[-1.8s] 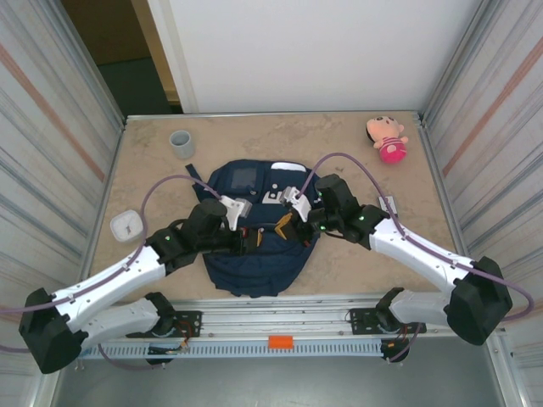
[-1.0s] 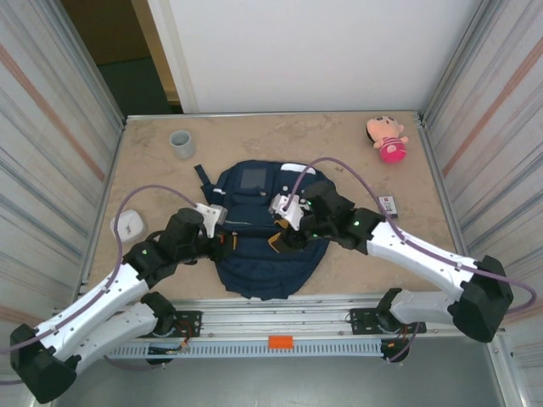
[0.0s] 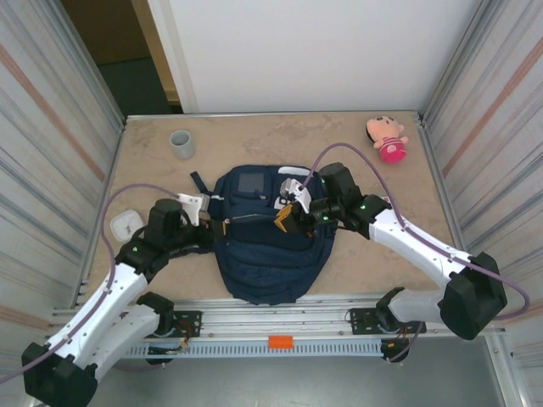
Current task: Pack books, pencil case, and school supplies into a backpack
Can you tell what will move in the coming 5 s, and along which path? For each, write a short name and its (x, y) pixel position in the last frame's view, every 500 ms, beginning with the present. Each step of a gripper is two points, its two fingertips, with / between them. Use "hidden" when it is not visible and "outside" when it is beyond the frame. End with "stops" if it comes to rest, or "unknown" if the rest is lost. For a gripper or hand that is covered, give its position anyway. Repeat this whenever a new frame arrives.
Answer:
navy blue backpack: (271, 231) (273, 232) (274, 233) (274, 233) (275, 233) (262, 227) (249, 218) stops
robot's left gripper: (219, 223)/(224, 224) (238, 205)/(247, 226) (265, 218)/(265, 219) (258, 213)/(258, 214) (257, 212)/(257, 213) (253, 216)/(254, 217) (230, 205)/(231, 205) stops
robot's right gripper: (276, 221)/(276, 220) (277, 222)/(277, 222) (277, 223)/(278, 220) (313, 229)/(324, 230) (314, 241)/(321, 245) (306, 228)/(310, 230) (291, 210)/(296, 212) (300, 197)/(310, 200) (356, 191)/(373, 194) (381, 202)/(396, 207) (376, 206)/(390, 212)

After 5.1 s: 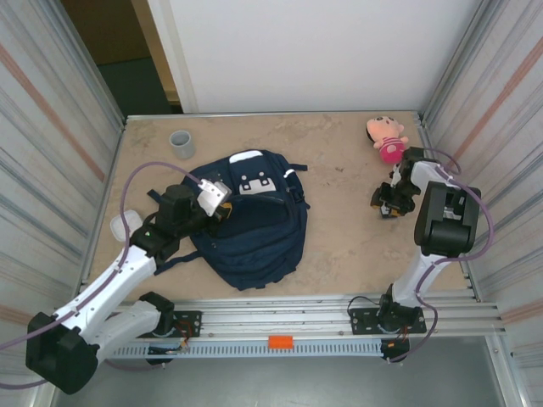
small black and white box: (388, 207) (368, 215) (368, 215) (368, 215) (368, 215) (367, 212) (340, 199) (277, 200) (251, 211) (243, 215) (242, 216)
robot's right gripper: (375, 206)/(389, 212) (353, 217)/(367, 220) (370, 206)/(387, 207) (361, 216)/(380, 215) (360, 213)/(378, 213) (362, 214)/(376, 213) (339, 189)/(354, 185) (259, 219)/(270, 206) (247, 222)/(254, 205) stops

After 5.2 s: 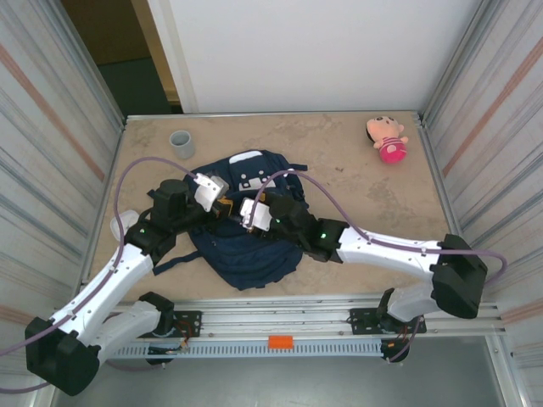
navy blue backpack: (248, 218) (248, 218) (248, 218) (246, 219) (246, 219) (256, 221) (272, 224) (282, 226) stops
small black and white box: (242, 216) (243, 217) (245, 219) hidden hidden hidden (287, 231) (291, 230) (293, 230) (294, 231) hidden
robot's left gripper: (230, 200)/(231, 201) (230, 200)/(231, 201) (235, 208)/(236, 209) (248, 230)/(251, 242) (206, 204)/(223, 217) (190, 210)/(209, 215) (201, 213)/(217, 219) (241, 226)/(248, 244) (258, 240)/(260, 253) (265, 243)/(265, 247) (264, 246)/(264, 246)
robot's right gripper: (251, 219)/(259, 199) (267, 213)/(280, 196) (276, 215)/(291, 200) (281, 213)/(295, 198) (264, 233)/(273, 215) (257, 237)/(262, 224) (279, 215)/(279, 214) (301, 214)/(302, 213) (302, 216)/(302, 215) (302, 214)/(302, 213) (301, 223)/(310, 215)

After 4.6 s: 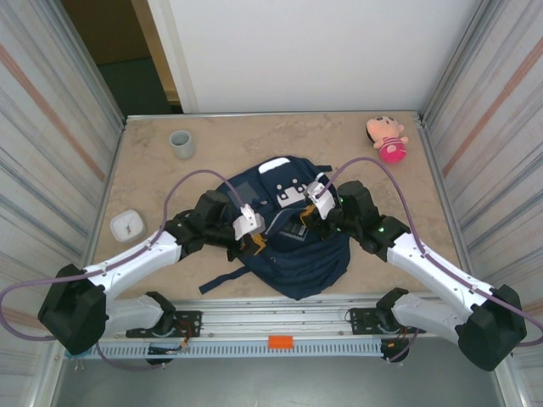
small black and white box: (294, 231) hidden hidden hidden hidden hidden hidden hidden hidden (307, 237) hidden
robot's left gripper: (265, 244)/(265, 245) (263, 247)/(263, 247) (262, 247)/(262, 247) (262, 247)/(262, 248) (261, 248)/(261, 249) (268, 258)/(268, 258) (279, 264)/(280, 273) (269, 236)/(270, 261) (276, 240)/(275, 249) (267, 247)/(267, 248) (264, 246)/(265, 247)
robot's right gripper: (302, 214)/(302, 213) (303, 228)/(313, 221) (303, 246)/(313, 249) (295, 237)/(302, 247) (296, 235)/(297, 237) (294, 237)/(294, 237) (297, 236)/(298, 236) (309, 234)/(310, 235) (307, 235)/(307, 235) (296, 229)/(299, 230) (303, 246)/(313, 245)

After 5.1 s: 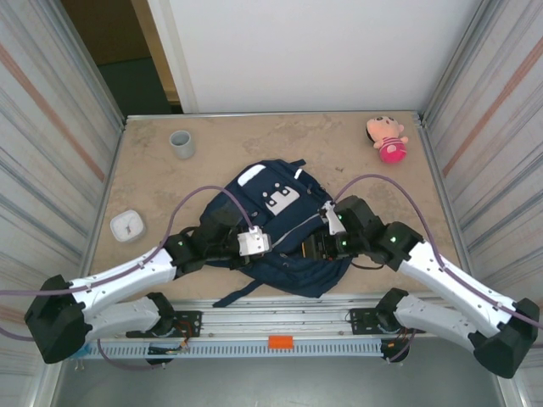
navy blue backpack: (278, 230) (277, 230) (277, 230) (276, 230) (266, 227) (262, 226) (262, 226) (257, 226) (255, 226) (249, 228) (246, 229)
robot's left gripper: (264, 245)/(264, 247) (264, 246)/(264, 247) (263, 245)/(263, 246) (260, 243)/(260, 244) (243, 233)/(244, 236) (245, 232)/(250, 249) (264, 243)/(265, 245) (245, 237)/(247, 245) (272, 233)/(274, 249) (263, 239)/(263, 240) (247, 238)/(250, 251)
robot's right gripper: (304, 250)/(314, 249) (288, 262)/(299, 260) (286, 257)/(287, 257) (309, 251)/(309, 251) (295, 252)/(295, 252) (275, 253)/(275, 253) (277, 251)/(277, 251) (290, 246)/(290, 246) (287, 250)/(287, 250) (292, 246)/(292, 246) (280, 253)/(280, 253)

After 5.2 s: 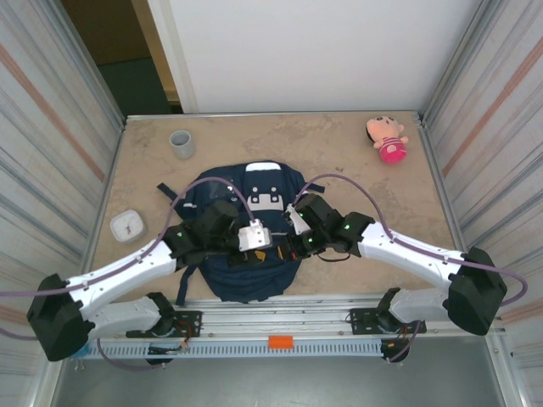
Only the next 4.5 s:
robot's left gripper: (261, 238)/(264, 253) (269, 244)/(269, 245) (269, 245)/(269, 247) (263, 245)/(263, 247) (265, 248)/(265, 249) (265, 243)/(265, 245) (273, 231)/(275, 250) (235, 197)/(254, 213) (228, 232)/(246, 239) (222, 238)/(242, 242)
robot's right gripper: (281, 253)/(281, 253) (283, 251)/(283, 251) (282, 252)/(282, 252) (292, 241)/(292, 241) (293, 235)/(293, 235) (293, 233)/(293, 233) (310, 215)/(322, 215) (292, 197)/(305, 194) (274, 229)/(286, 227) (273, 239)/(285, 238)

